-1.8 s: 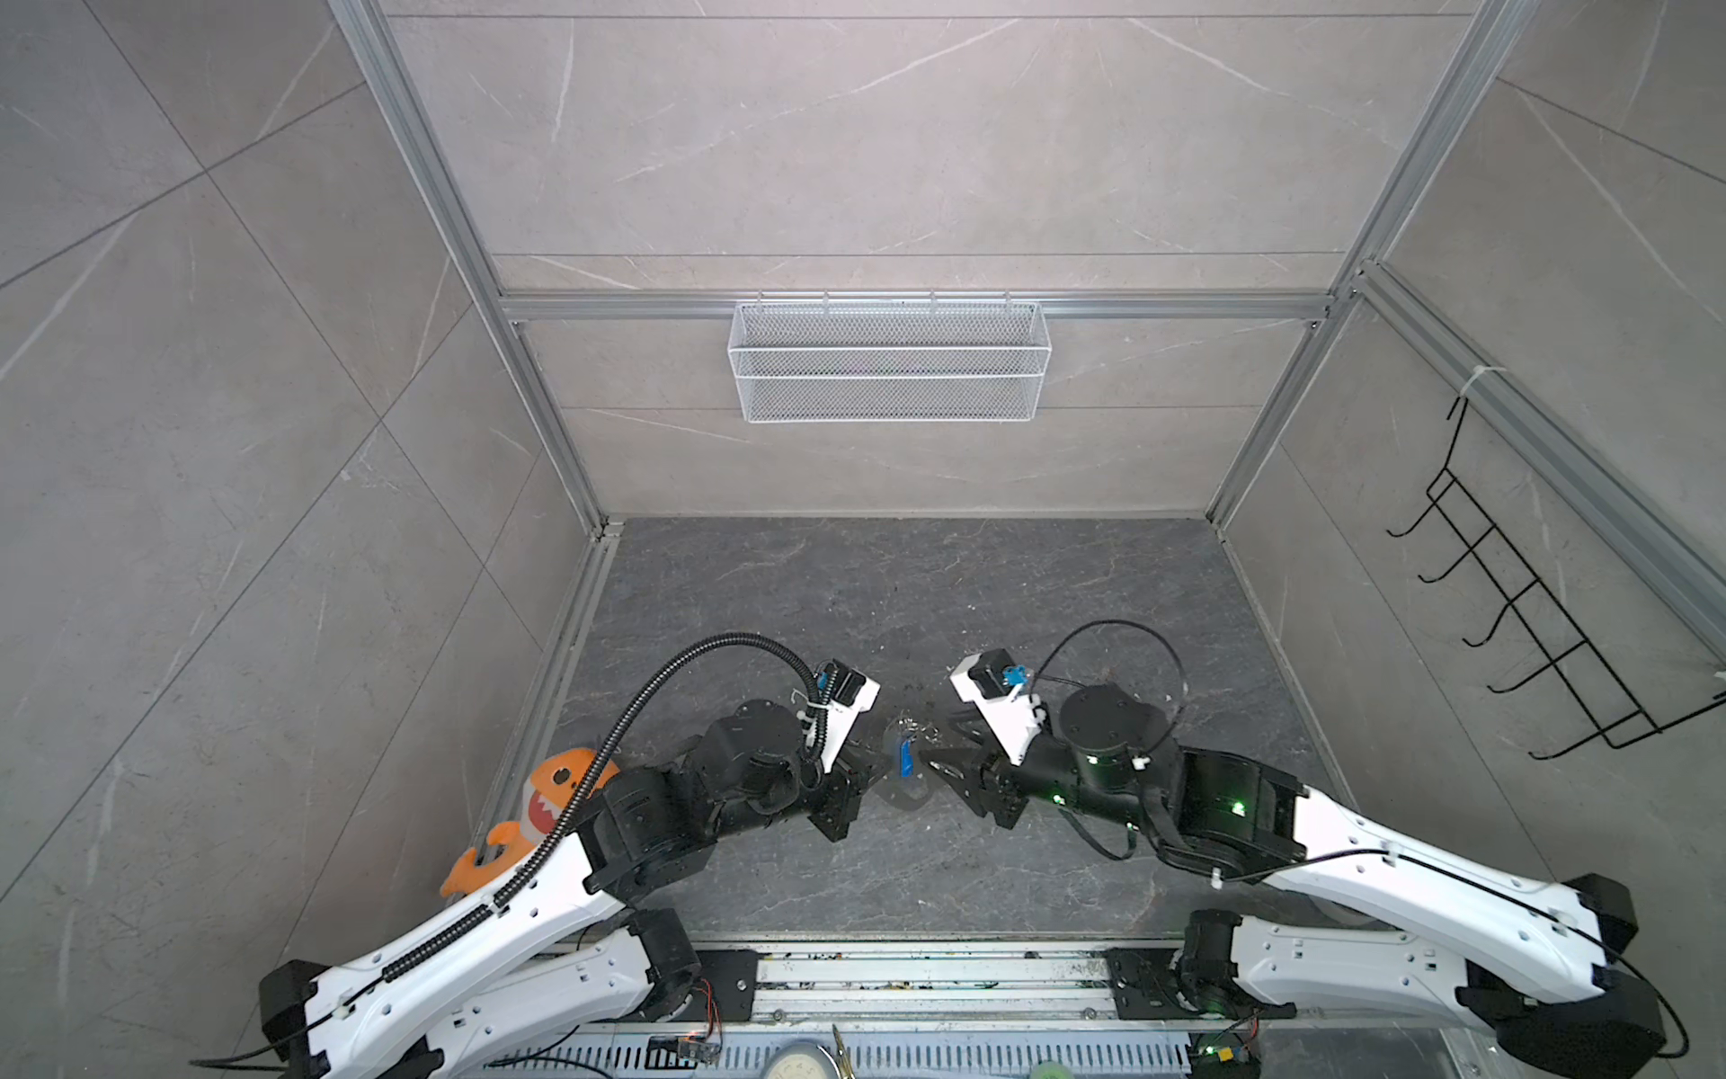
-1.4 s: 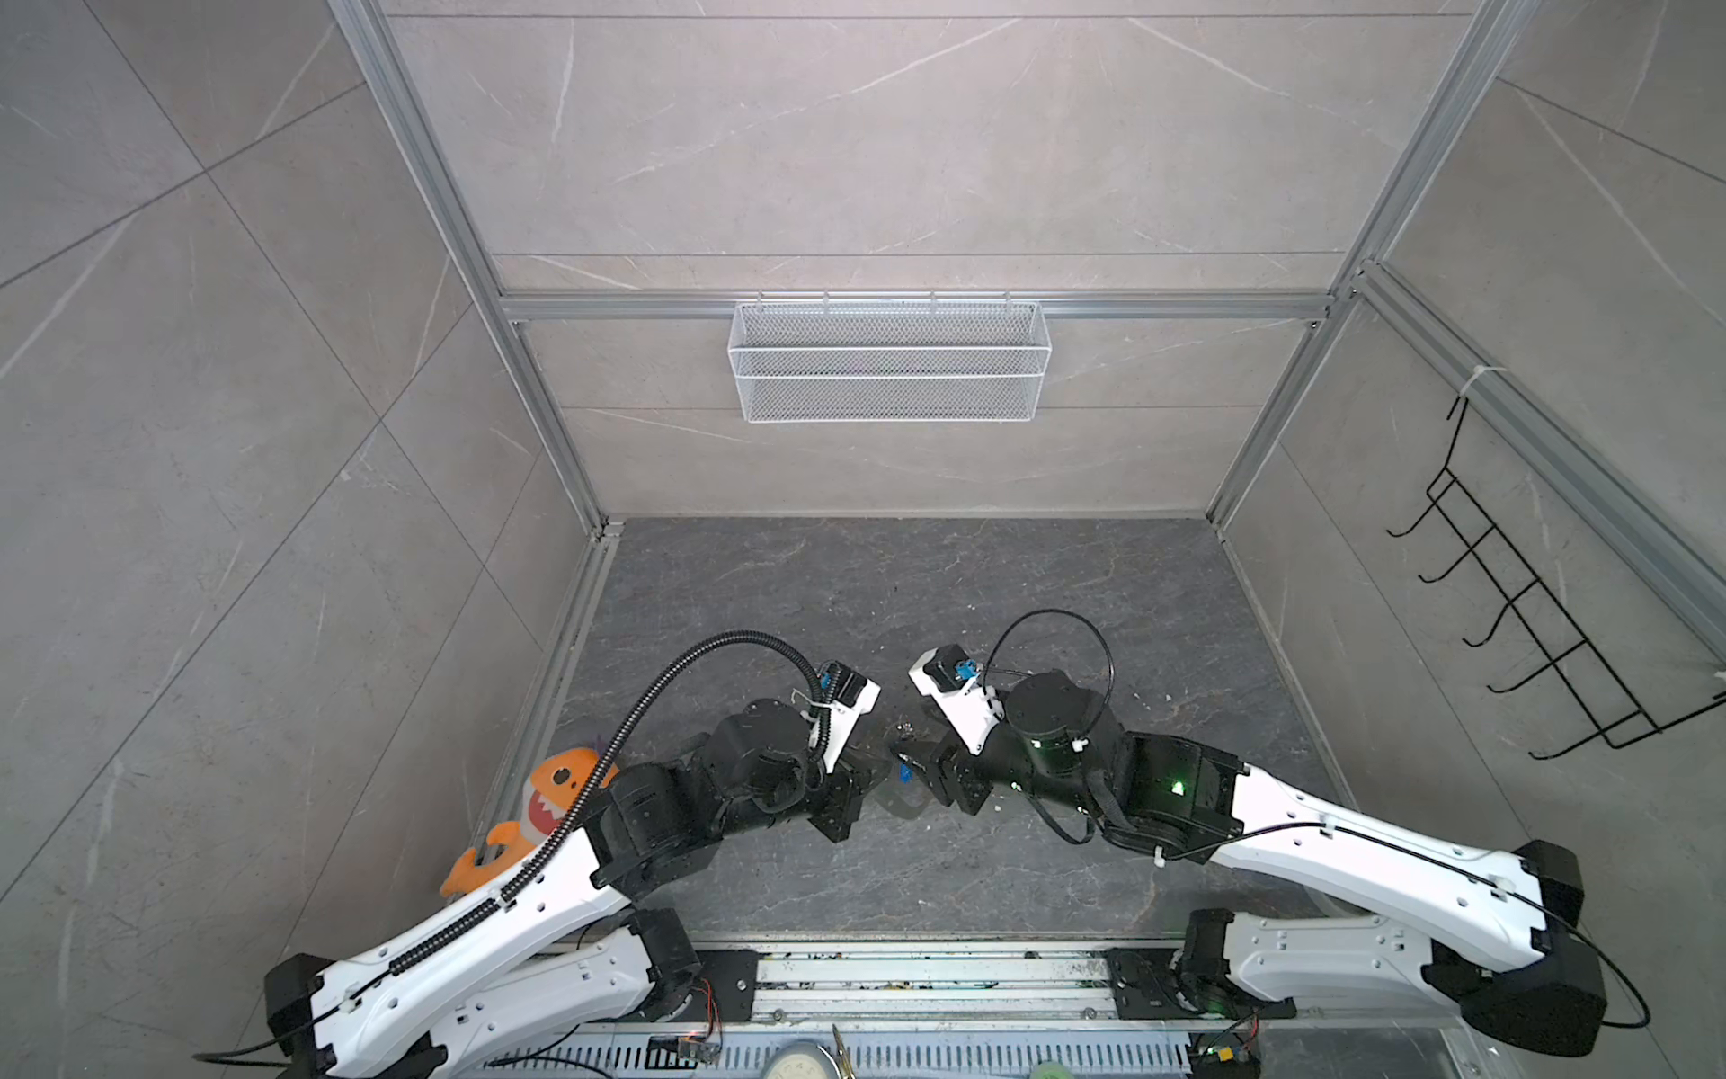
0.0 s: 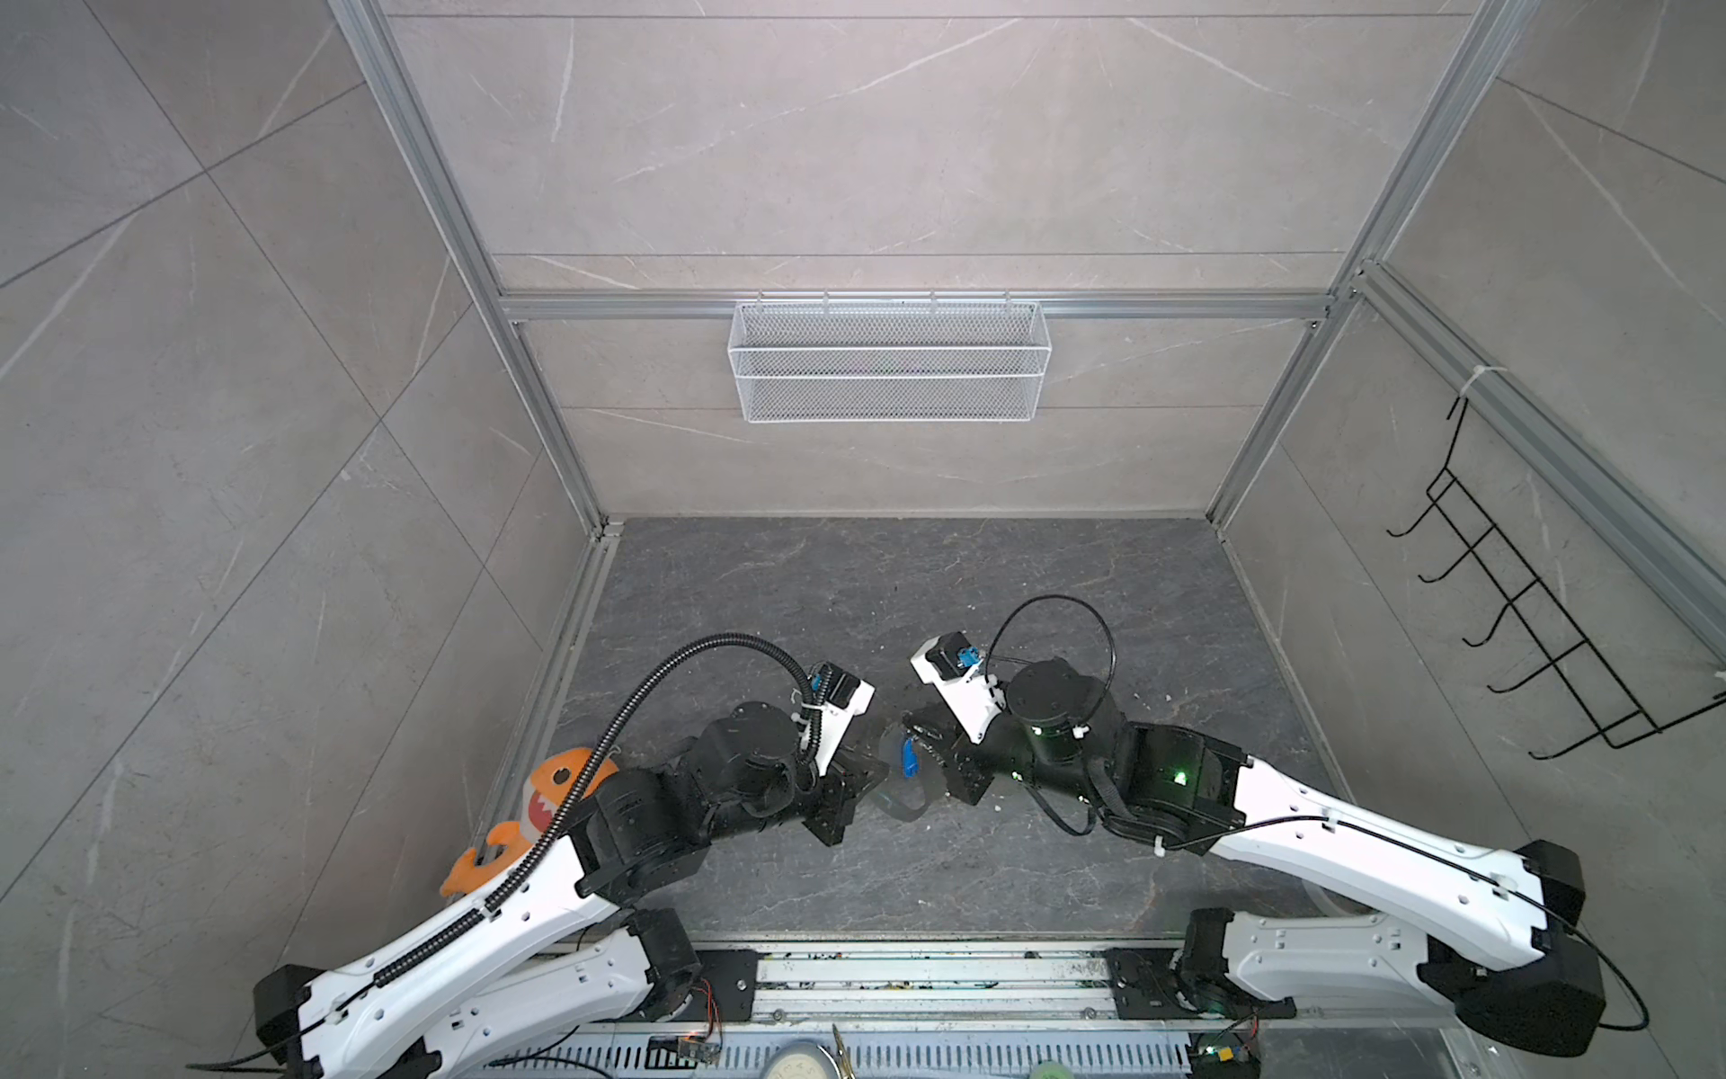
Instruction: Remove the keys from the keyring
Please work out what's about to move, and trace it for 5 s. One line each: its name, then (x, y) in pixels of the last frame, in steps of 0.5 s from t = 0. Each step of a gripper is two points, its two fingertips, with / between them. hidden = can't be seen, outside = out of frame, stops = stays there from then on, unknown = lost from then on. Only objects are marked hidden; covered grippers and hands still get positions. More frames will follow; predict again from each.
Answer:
flat metal keyring plate: (903, 777) (898, 774) (896, 788) (890, 814) (902, 820) (909, 820) (907, 820) (903, 821) (901, 829) (902, 844) (903, 849)
blue-headed key: (909, 758) (909, 758) (917, 774) (909, 798) (912, 807) hidden hidden hidden hidden hidden hidden
robot's left gripper: (884, 769)/(885, 770) (880, 769)/(887, 774) (846, 748)/(871, 766) (885, 760)/(898, 780) (900, 791)/(906, 808) (911, 795)/(913, 801) (906, 794)/(907, 796) (905, 781)/(917, 812) (907, 788)/(910, 796) stops
robot's right gripper: (907, 719)/(907, 719) (911, 723)/(912, 723) (922, 735)/(922, 735) (908, 768)/(908, 768) (917, 792)/(917, 792) stops

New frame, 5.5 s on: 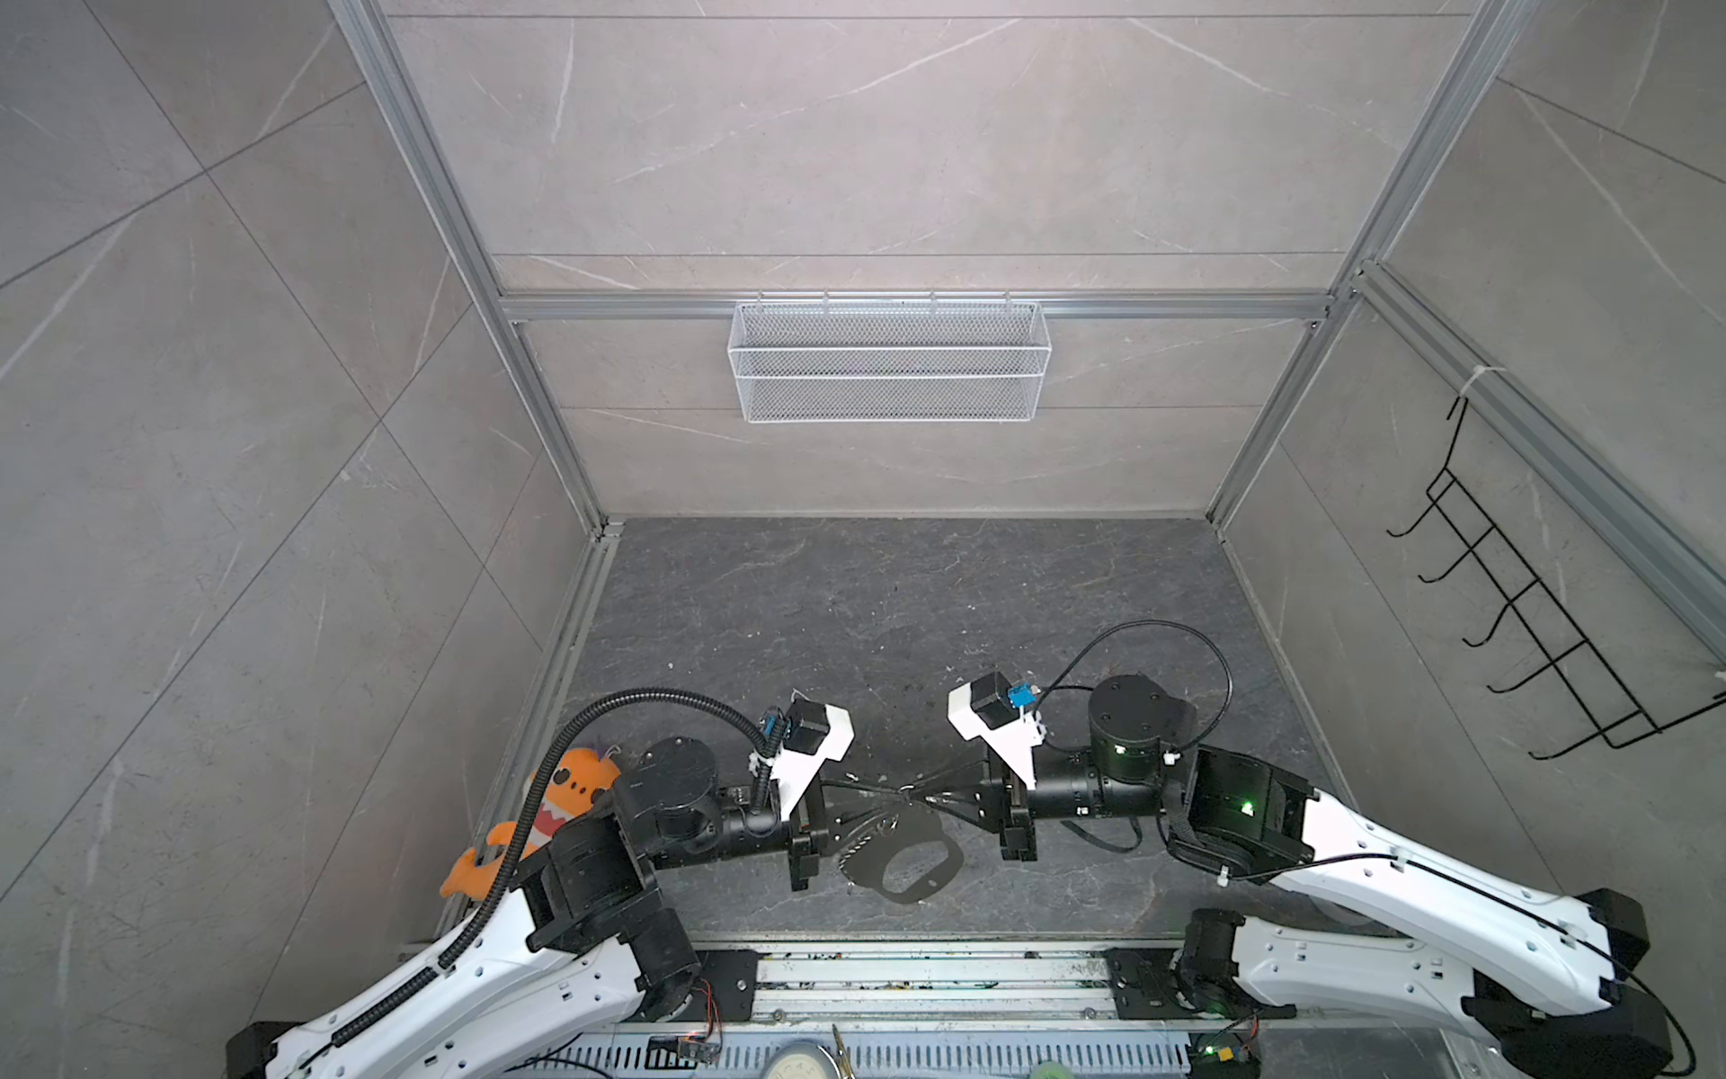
flat metal keyring plate: (901, 852) (919, 828) (917, 828) (917, 828) (913, 830) (899, 837) (881, 841) (886, 852) (905, 844) (925, 836) (921, 822)
robot's left gripper: (904, 799)/(905, 801) (892, 786)/(899, 803) (905, 793)/(907, 797) (906, 791)/(910, 801) (904, 796)/(904, 797) (900, 785)/(900, 787) (896, 774)/(897, 775) (893, 798)/(894, 799) (895, 806)/(895, 808) (893, 787)/(898, 814) (892, 763)/(904, 792)
robot's right gripper: (910, 793)/(910, 793) (911, 792)/(911, 792) (911, 795)/(911, 795) (910, 793)/(910, 793) (911, 794)/(914, 781) (925, 779)/(936, 746) (896, 830)/(909, 784) (915, 806)/(924, 773) (904, 817)/(909, 796) (908, 801)/(908, 801) (911, 776)/(911, 776)

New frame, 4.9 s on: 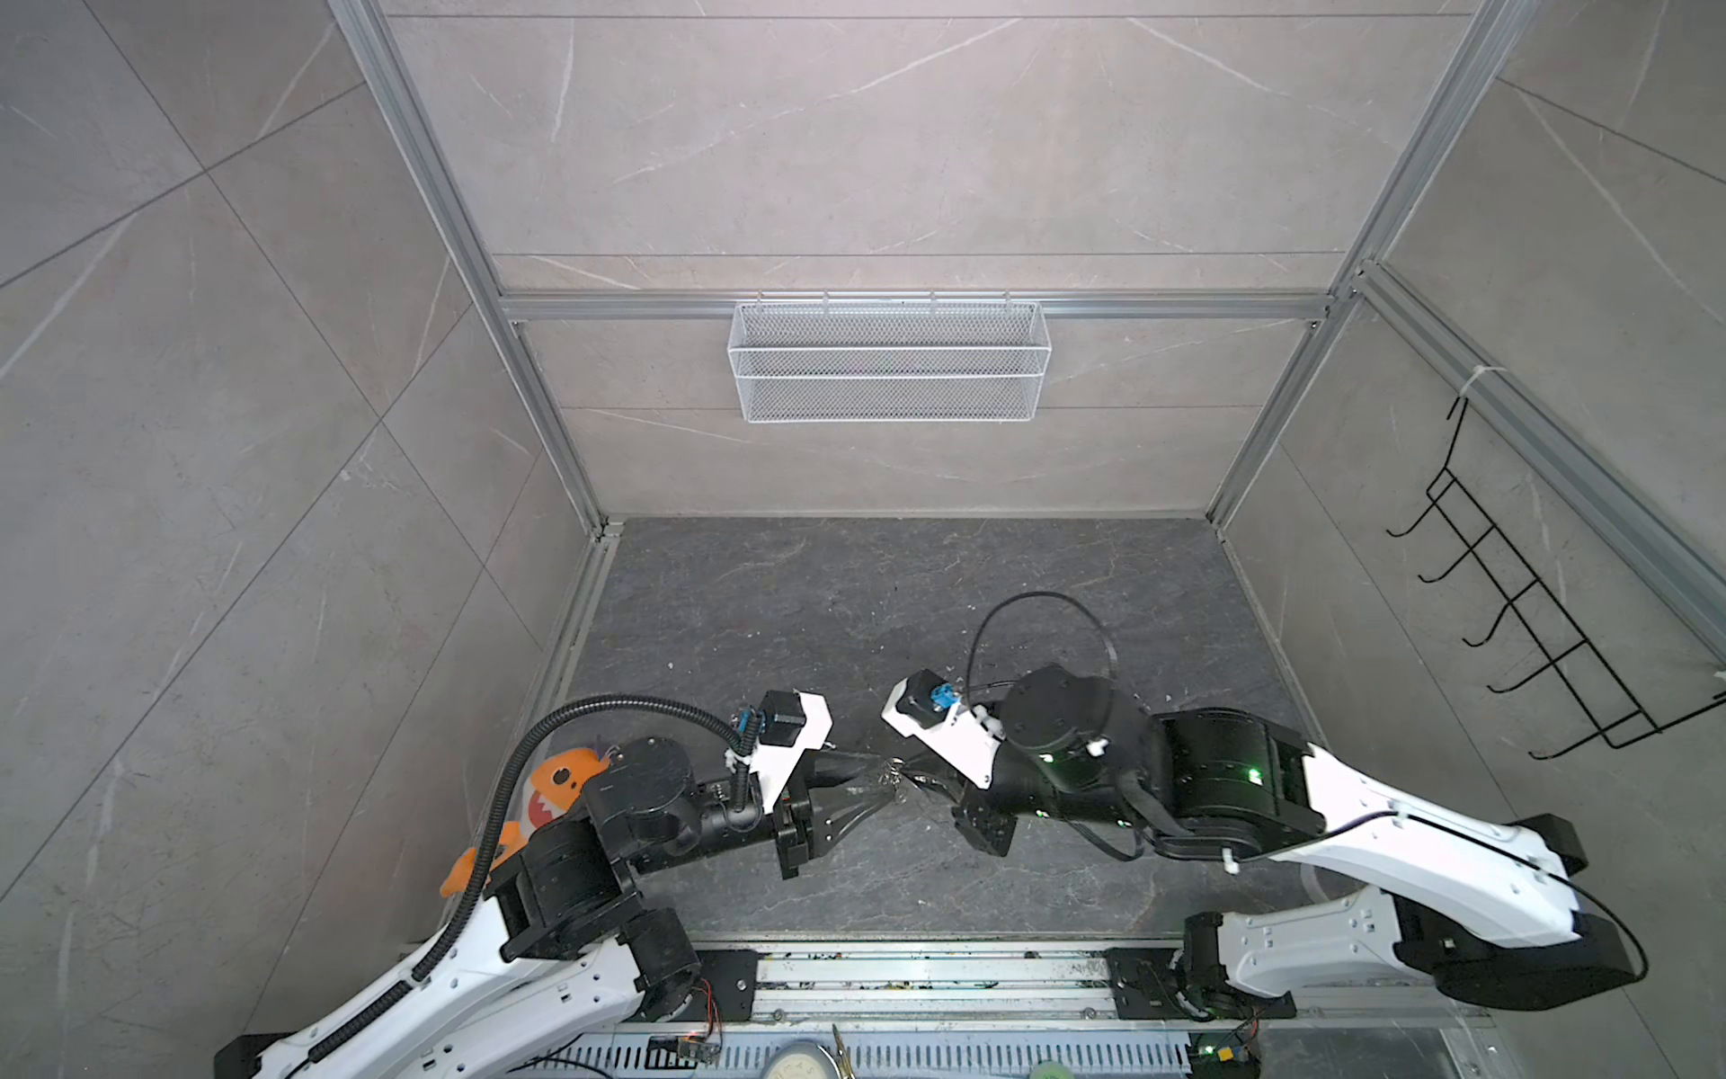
flat metal keyring plate: (917, 820) (931, 827) (946, 833) (947, 834) (945, 834) (937, 837) (925, 846) (911, 851) stops
robot's left gripper: (885, 763)/(896, 793) (892, 770)/(904, 800) (913, 784)/(923, 813) (920, 791)/(925, 809) (923, 794)/(929, 814) (924, 806)/(925, 807) (911, 796)/(912, 797) (899, 800)/(899, 801) (903, 821)/(903, 822) stops
robot's right gripper: (906, 770)/(906, 770) (940, 790)/(940, 790) (939, 812)/(939, 812) (939, 811)/(939, 811) (942, 809)/(942, 809) (938, 802)/(938, 802) (930, 825)/(949, 777) (946, 829)/(961, 781) (916, 821)/(926, 781) (910, 825)/(912, 809) (907, 825)/(907, 821)

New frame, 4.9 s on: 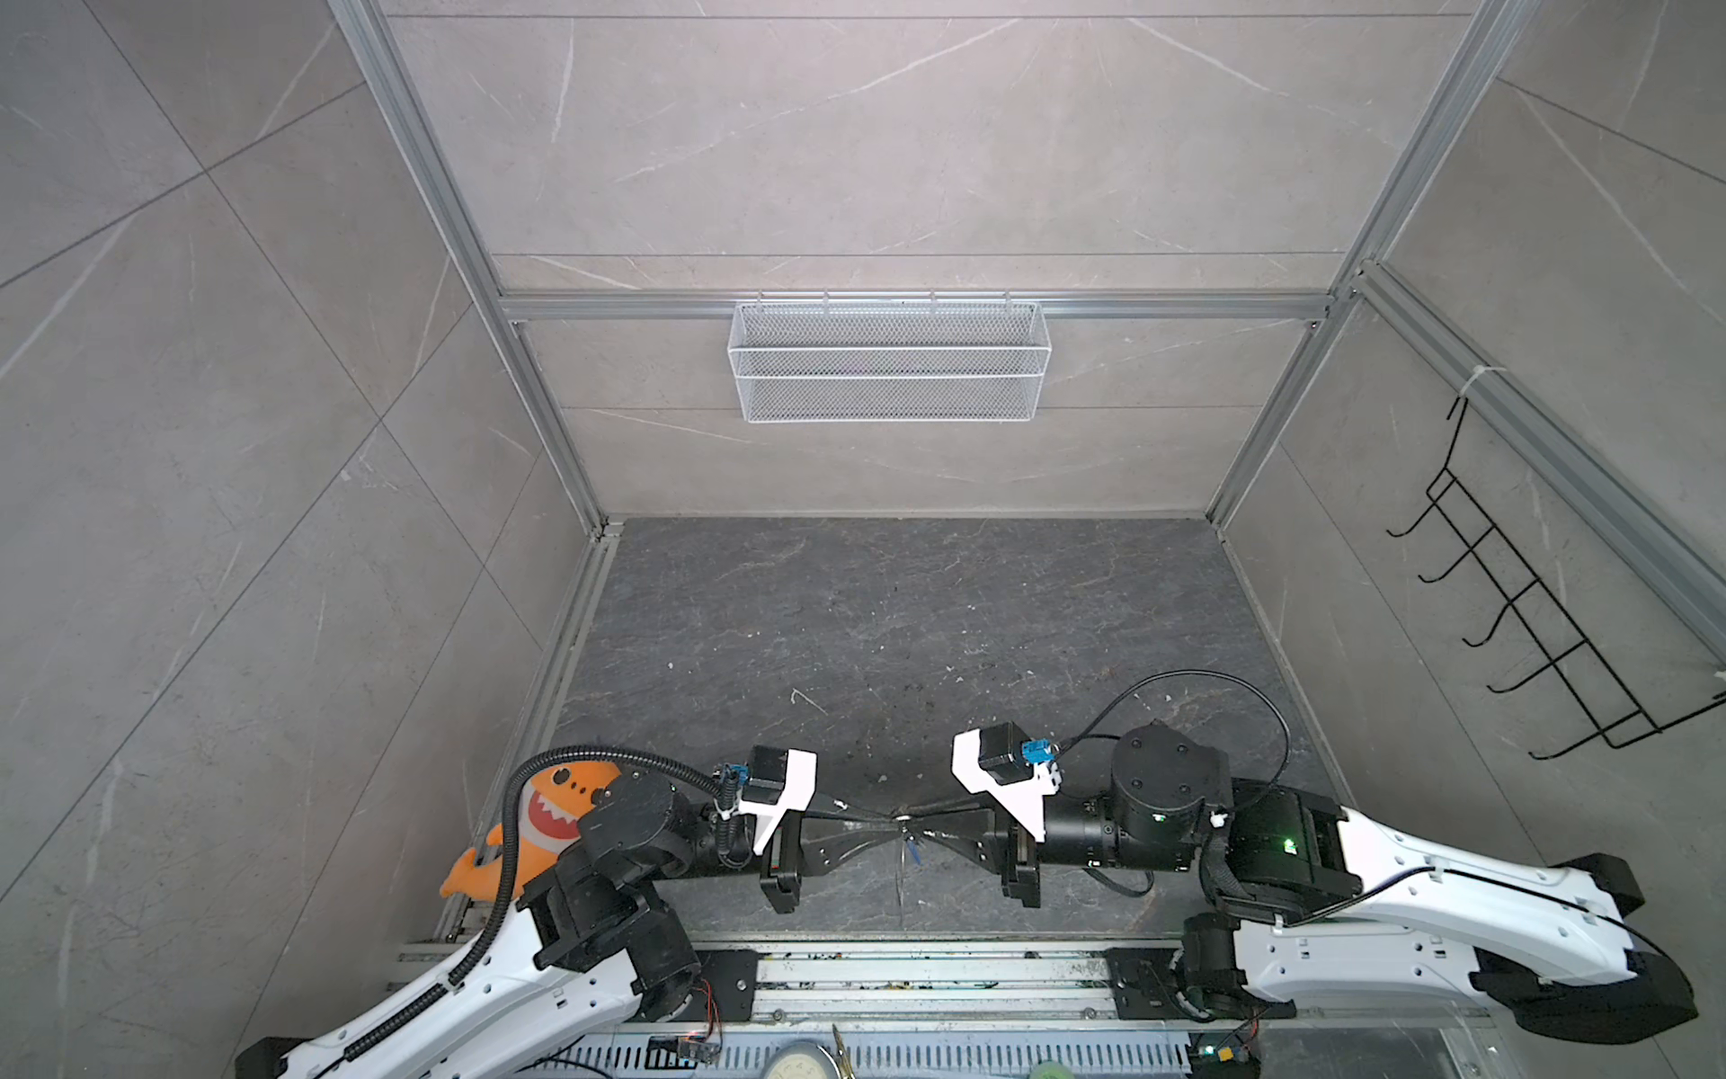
flat metal keyring plate: (901, 866) (920, 820) (935, 825) (947, 834) (943, 858) (926, 859) (915, 853) stops
robot's left gripper: (901, 826)/(901, 828) (886, 786)/(891, 818) (907, 773)/(915, 804) (893, 774)/(900, 803) (922, 794)/(926, 818) (922, 808)/(923, 824) (928, 823)/(928, 825) (903, 796)/(903, 797) (902, 797)/(903, 798) stops
robot's right gripper: (907, 826)/(908, 815) (930, 798)/(930, 798) (928, 788)/(928, 788) (938, 800)/(938, 800) (945, 814)/(945, 814) (935, 815)/(935, 815) (933, 814)/(933, 814) (941, 814)/(955, 769) (928, 813)/(941, 768) (904, 819)/(909, 790) (905, 806)/(905, 805)

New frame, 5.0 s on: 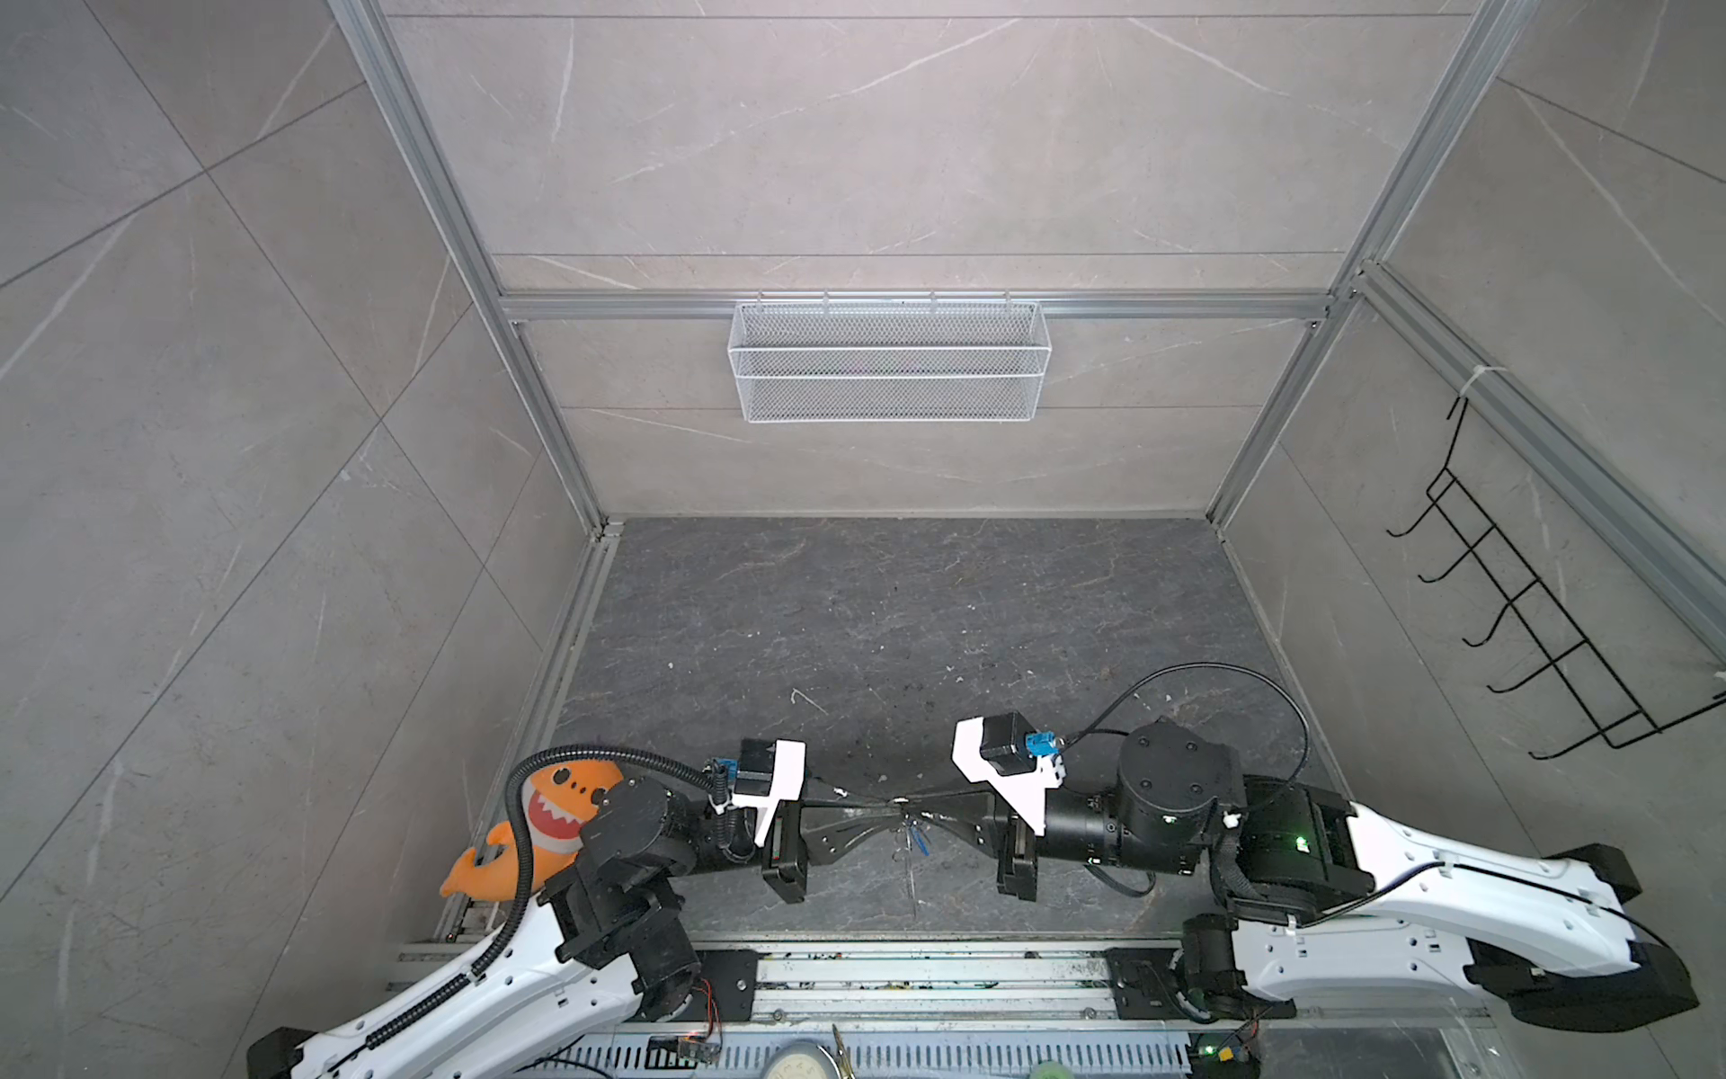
flat metal keyring plate: (906, 855) (928, 852) (926, 859) (918, 851) (910, 834) (896, 820) (889, 811) (885, 804) (896, 812) (923, 816) (937, 834)
blue-headed key: (917, 839) (930, 834) (937, 845) (936, 840) (918, 810) (910, 791) (911, 779) (914, 769) (924, 769) (933, 770) hidden
robot's left gripper: (904, 810)/(904, 811) (905, 790)/(908, 815) (926, 810)/(927, 822) (924, 810)/(924, 811) (906, 779)/(906, 780) (901, 772)/(901, 774) (896, 767)/(897, 769) (889, 767)/(889, 769) (886, 773)/(886, 774) (903, 779)/(904, 780) (923, 811)/(923, 812)
robot's right gripper: (905, 806)/(905, 805) (929, 803)/(929, 803) (938, 815)/(938, 815) (930, 817)/(936, 788) (933, 815)/(948, 768) (901, 810)/(919, 762) (897, 791)/(908, 765) (908, 776)/(908, 774) (921, 775)/(921, 773) (928, 763)/(929, 761) (935, 787)/(935, 785)

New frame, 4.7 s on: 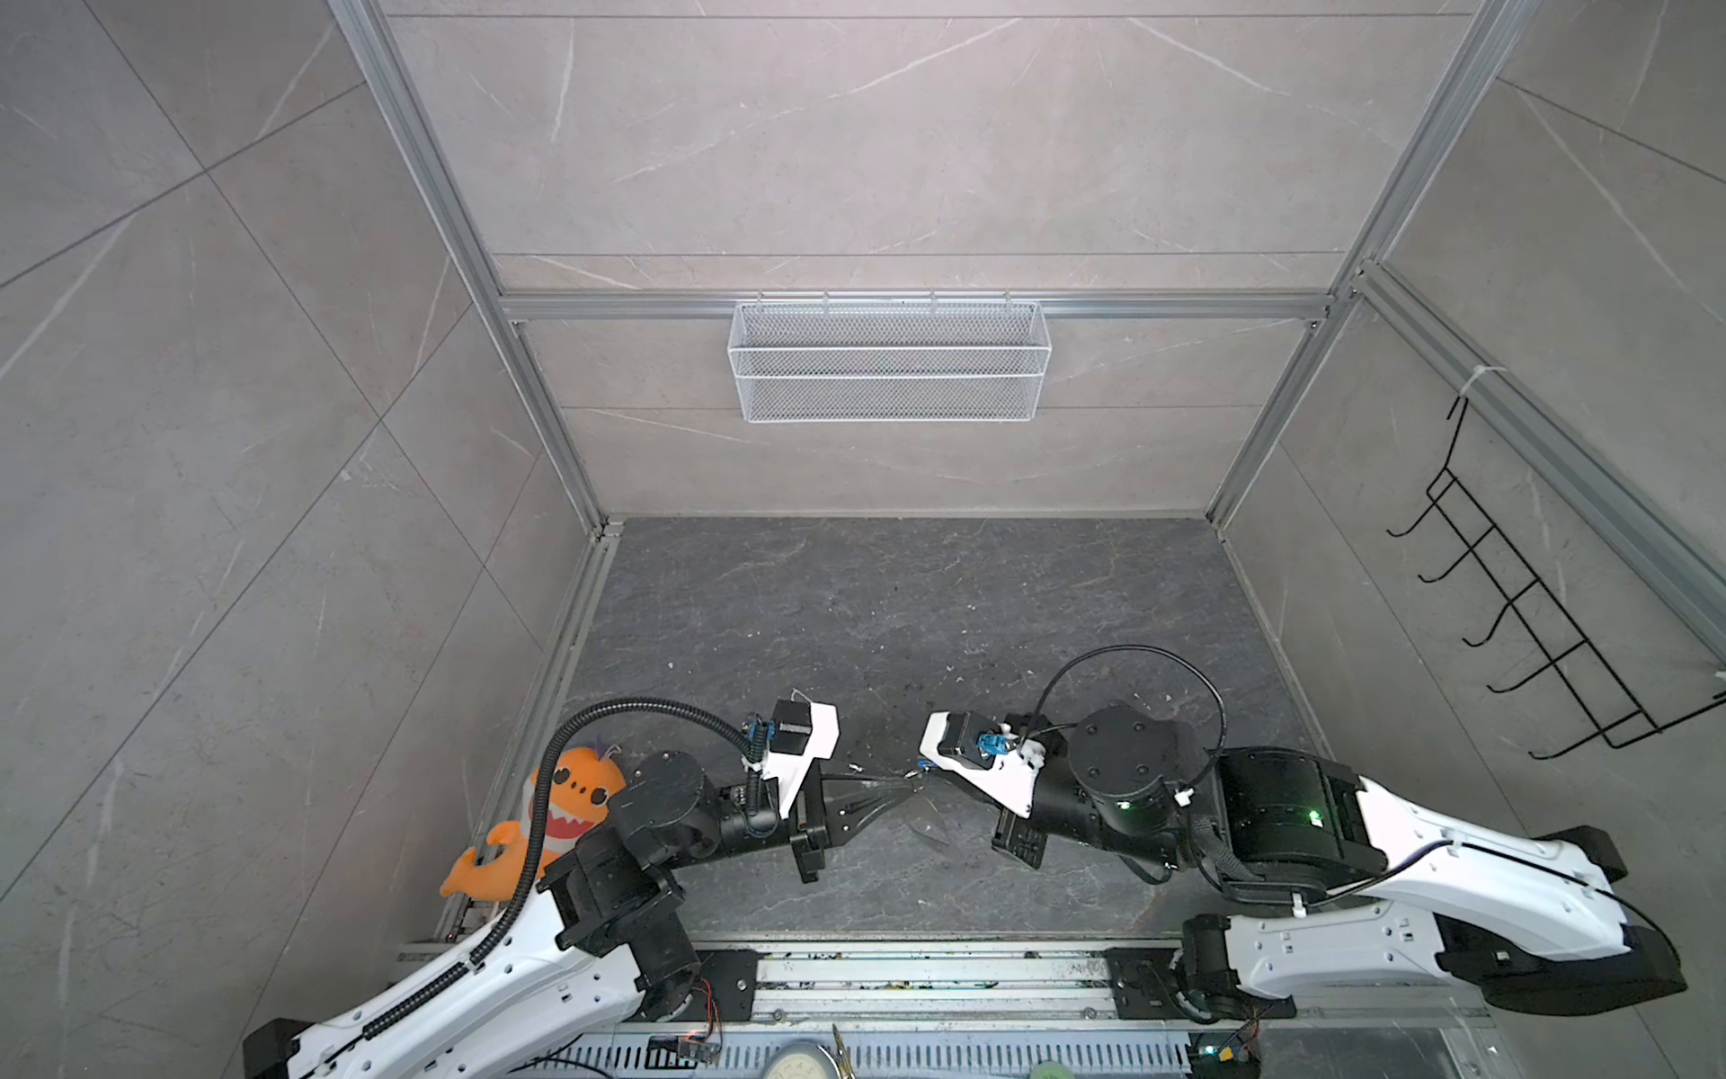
flat metal keyring plate: (938, 817) (936, 844) (930, 871) (928, 887) (909, 874) (896, 871) (875, 858) (814, 849) (823, 849) (868, 855) (872, 852)
blue-headed key: (936, 771) hidden hidden hidden hidden hidden hidden hidden hidden (811, 806) (819, 806)
robot's left gripper: (914, 790)/(915, 791) (922, 820)/(922, 821) (923, 831)/(923, 832) (922, 842)/(922, 843) (912, 845)/(912, 847) (899, 834)/(899, 836) (884, 822)/(884, 823) (869, 821)/(869, 822) (859, 813)/(859, 814) (863, 807)/(863, 809) (872, 810)/(872, 811)
robot's right gripper: (929, 767)/(930, 765) (932, 796)/(932, 793) (926, 807)/(926, 801) (895, 816)/(895, 803) (873, 819)/(873, 817) (852, 817)/(852, 815) (831, 809)/(831, 805) (770, 813)/(771, 797) (774, 822)/(780, 769) (901, 799)/(907, 751) (874, 807)/(876, 769)

